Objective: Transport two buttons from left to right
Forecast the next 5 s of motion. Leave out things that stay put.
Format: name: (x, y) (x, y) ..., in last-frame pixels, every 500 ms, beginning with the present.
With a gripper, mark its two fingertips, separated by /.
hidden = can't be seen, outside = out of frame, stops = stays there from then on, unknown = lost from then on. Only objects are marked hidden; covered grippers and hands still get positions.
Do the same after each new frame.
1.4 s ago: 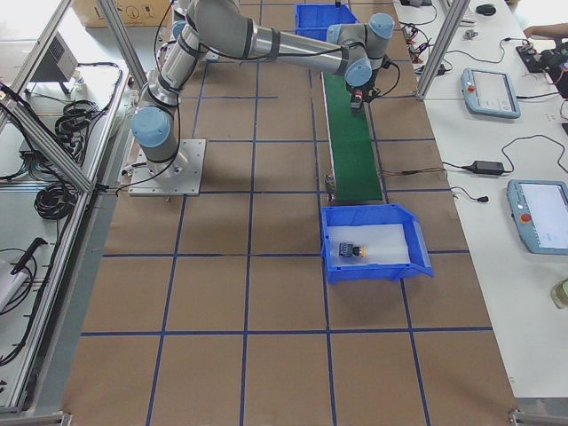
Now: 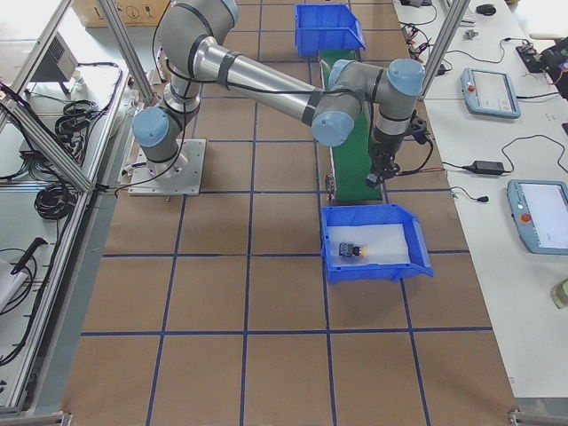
black push button with red cap: (375, 178) (379, 202) (383, 226) (384, 237) (383, 242) stops
robot's right gripper: (374, 174)/(380, 184) (374, 204)/(378, 215) (383, 222)/(387, 234) (384, 231)/(388, 243) (382, 236)/(386, 248) (382, 239)/(385, 251) (381, 239)/(385, 251) (381, 234)/(386, 251) (386, 202)/(392, 218) (385, 135)/(395, 150) (362, 81)/(375, 96)

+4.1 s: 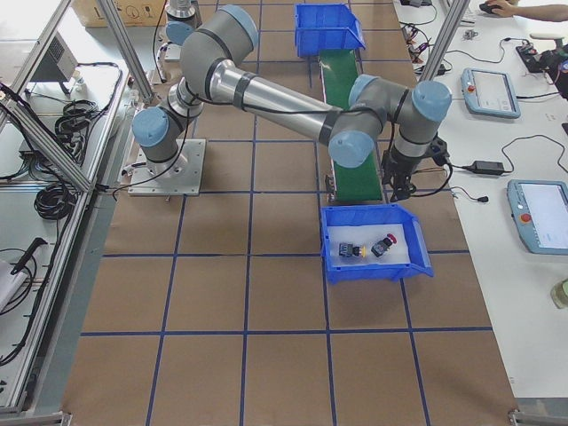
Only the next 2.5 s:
robot's right gripper: (386, 184)/(394, 200) (381, 115)/(392, 130) (349, 73)/(363, 89) (312, 69)/(324, 86) (306, 63)/(319, 80) (305, 64)/(319, 81)

